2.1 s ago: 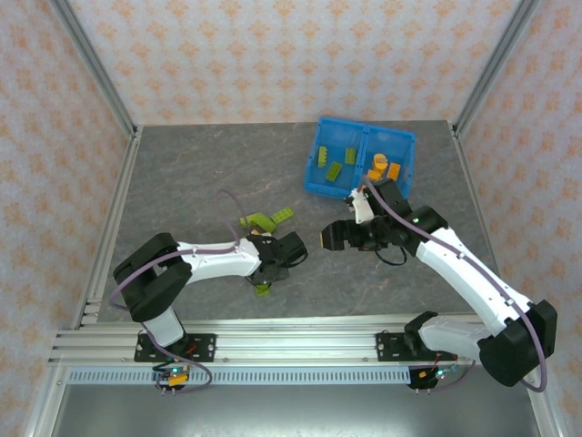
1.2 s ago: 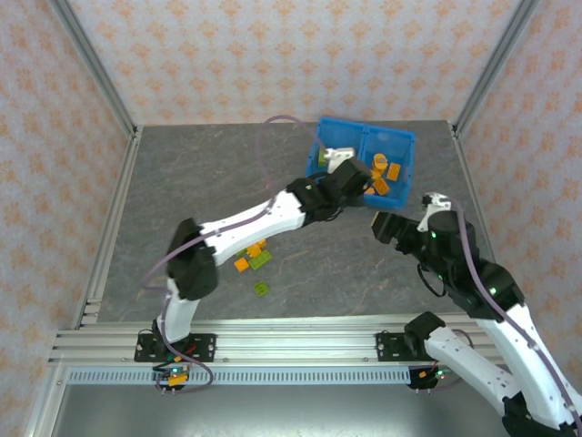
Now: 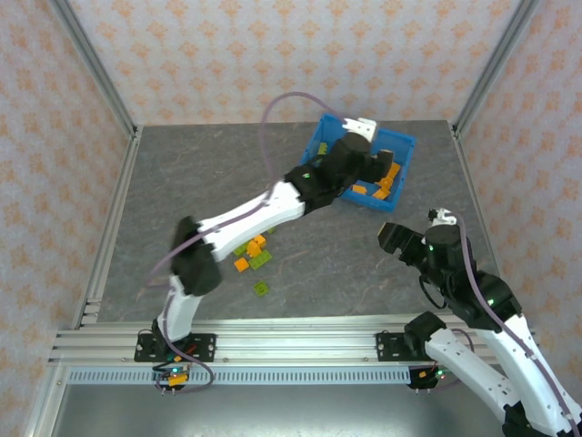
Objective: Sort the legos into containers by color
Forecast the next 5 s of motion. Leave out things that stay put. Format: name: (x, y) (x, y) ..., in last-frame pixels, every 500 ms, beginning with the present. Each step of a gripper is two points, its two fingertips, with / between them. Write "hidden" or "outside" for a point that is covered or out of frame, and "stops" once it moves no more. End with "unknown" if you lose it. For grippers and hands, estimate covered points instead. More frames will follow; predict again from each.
square orange lego brick: (241, 264) (241, 264) (241, 264) hidden hidden hidden hidden hidden hidden hidden (366, 185)
robot's left gripper: (356, 145)/(384, 152) (248, 191)/(278, 194) (229, 254)/(254, 250) (230, 263)/(250, 257) (231, 266)/(245, 261) (227, 270)/(238, 268) (241, 244)/(250, 241) (317, 168)/(327, 167) (370, 155)/(381, 158) (366, 154)/(384, 159) (291, 153)/(312, 160)
robot's right gripper: (386, 227)/(415, 239) (324, 219)/(350, 224) (282, 238)/(307, 236) (281, 239)/(307, 237) (282, 238)/(308, 237) (282, 237)/(307, 236) (295, 231)/(322, 230) (356, 215)/(384, 221) (375, 223)/(401, 233) (374, 223)/(401, 234) (330, 222)/(358, 227)

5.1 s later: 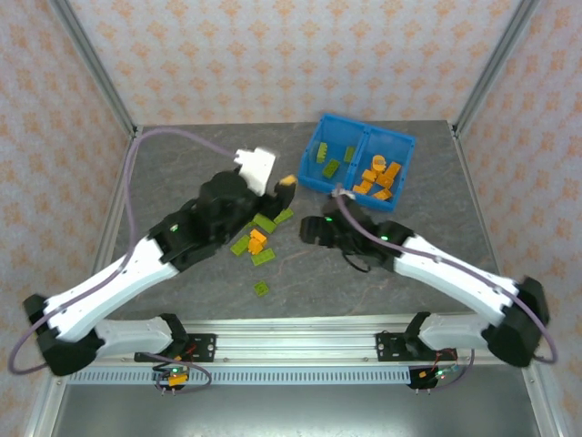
small square green lego brick: (261, 289) (261, 289) hidden hidden hidden hidden hidden hidden (341, 144) stops
robot's left gripper: (268, 166)/(292, 177) (217, 250)/(231, 291) (219, 286)/(217, 328) (222, 283)/(221, 325) (245, 230)/(259, 268) (235, 204)/(260, 233) (229, 201)/(255, 229) (233, 203)/(259, 228) (230, 208)/(258, 222) (250, 213)/(265, 218) (259, 214)/(260, 214)
robot's right gripper: (307, 226)/(334, 228) (255, 285)/(281, 275) (255, 291)/(269, 283) (265, 282)/(274, 278) (305, 194)/(314, 195) (324, 143)/(332, 145) (328, 136)/(342, 140) (328, 149)/(344, 154) (316, 215)/(333, 217) (316, 225)/(334, 227) (317, 223)/(335, 226)

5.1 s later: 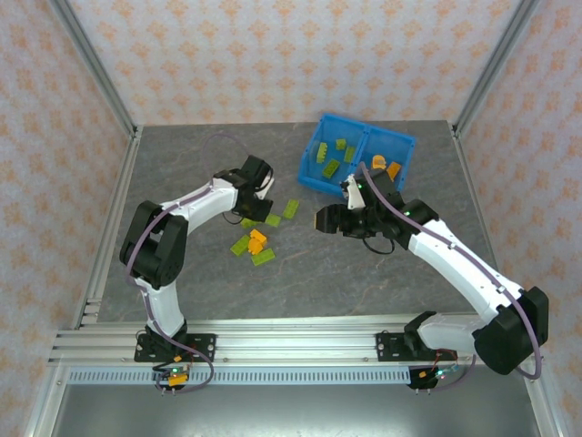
long green lego brick: (270, 219) (292, 191) hidden hidden hidden (324, 163) stops
long green lego brick: (291, 208) (301, 200) (301, 200) (301, 200) hidden hidden hidden hidden hidden hidden (332, 147)
robot's left gripper: (259, 214)/(259, 214) (278, 188)/(278, 188) (321, 127)/(321, 127) (318, 134)/(330, 140) (263, 140)/(292, 151) (224, 218)/(249, 249) (234, 235)/(253, 268) (234, 235)/(253, 268) (231, 230)/(251, 264) (229, 229)/(250, 262) (227, 228)/(248, 260)
robot's right gripper: (317, 223)/(335, 226) (336, 208)/(356, 213) (368, 208)/(389, 216) (365, 208)/(387, 218) (325, 210)/(348, 216) (294, 206)/(316, 205) (295, 202)/(311, 202) (298, 204)/(306, 204) (302, 198)/(311, 198) (328, 143)/(337, 145) (322, 139)/(337, 143)

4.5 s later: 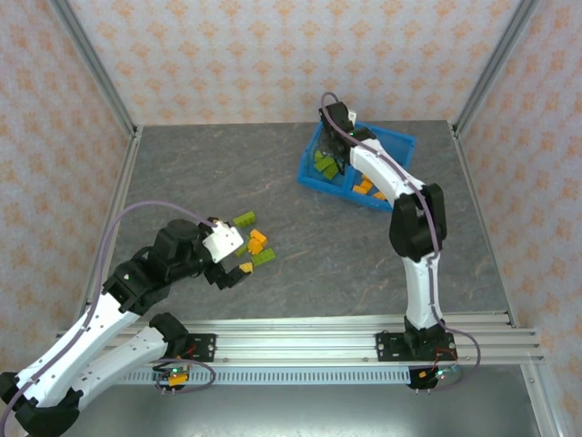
long green lego brick: (244, 219) (244, 219) (244, 219) (244, 220) (244, 221) (242, 227) hidden hidden hidden (332, 159) (328, 159)
robot's left gripper: (229, 229)/(250, 262) (227, 228)/(248, 260) (214, 218)/(246, 236) (216, 223)/(246, 214) (233, 222)/(258, 209) (233, 222)/(250, 215) (229, 217)/(248, 212) (287, 149)/(307, 147) (325, 127)/(343, 126) (323, 129)/(350, 127) (265, 135)/(297, 135)
robot's right gripper: (328, 143)/(337, 145) (322, 139)/(337, 143) (310, 165)/(329, 168) (304, 221)/(327, 223) (304, 226)/(327, 227) (304, 225)/(328, 228) (307, 216)/(332, 220) (327, 201)/(356, 205) (337, 202)/(367, 207) (338, 202)/(368, 207) (331, 199)/(361, 205)

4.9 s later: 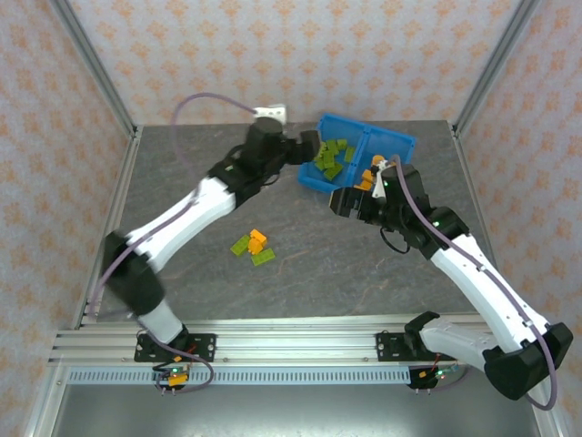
long green lego brick: (241, 245) (241, 245) (241, 245) (247, 242) (254, 238) stops
orange lego brick: (258, 237) (258, 237) (260, 237) (267, 238) (276, 238) hidden hidden hidden hidden (363, 161) (363, 161)
robot's left gripper: (283, 137)/(313, 135) (201, 197)/(235, 226) (220, 254)/(232, 292) (228, 256)/(237, 295) (232, 252)/(241, 291) (238, 241)/(251, 280) (222, 192)/(252, 218) (228, 203)/(254, 232) (228, 205)/(254, 235) (234, 210)/(258, 237) (236, 223)/(267, 231)
robot's right gripper: (335, 199)/(365, 205) (273, 226)/(303, 222) (250, 239)/(274, 234) (256, 232)/(269, 230) (272, 232)/(278, 231) (281, 203)/(288, 202) (332, 142)/(338, 144) (386, 148)/(392, 151) (368, 141)/(381, 149) (368, 155)/(382, 164) (301, 227)/(319, 225)

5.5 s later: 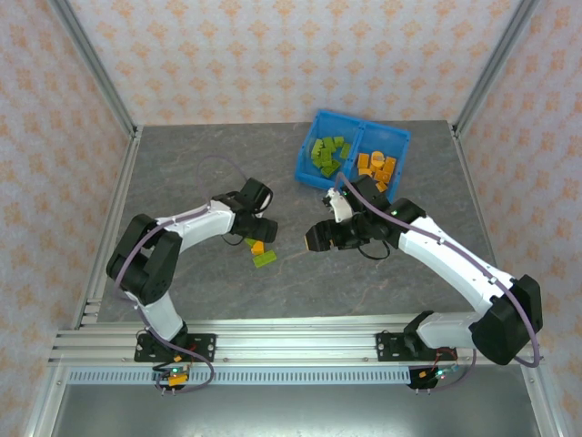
long green lego brick: (256, 237) hidden hidden hidden hidden (338, 172) stops
long green lego brick: (265, 259) (265, 259) (269, 265) (273, 271) stops
small orange lego piece: (257, 248) (255, 249) (260, 252) (265, 256) (267, 257) (267, 257) hidden hidden hidden (291, 213) (356, 168)
robot's left gripper: (247, 228)/(269, 234) (249, 235)/(263, 239) (265, 198)/(276, 200) (321, 130)/(333, 132) (326, 141)/(345, 143) (301, 127)/(325, 132) (213, 196)/(245, 224) (221, 257)/(234, 296) (229, 259)/(238, 299) (237, 247)/(248, 287) (260, 209)/(276, 244)
robot's right gripper: (308, 244)/(327, 242) (308, 242)/(327, 241) (312, 236)/(332, 235) (341, 212)/(366, 214) (349, 217)/(374, 220) (339, 218)/(364, 222) (289, 239)/(312, 237) (264, 264)/(284, 251) (267, 259)/(276, 253) (284, 221)/(292, 219) (365, 172)/(372, 175)

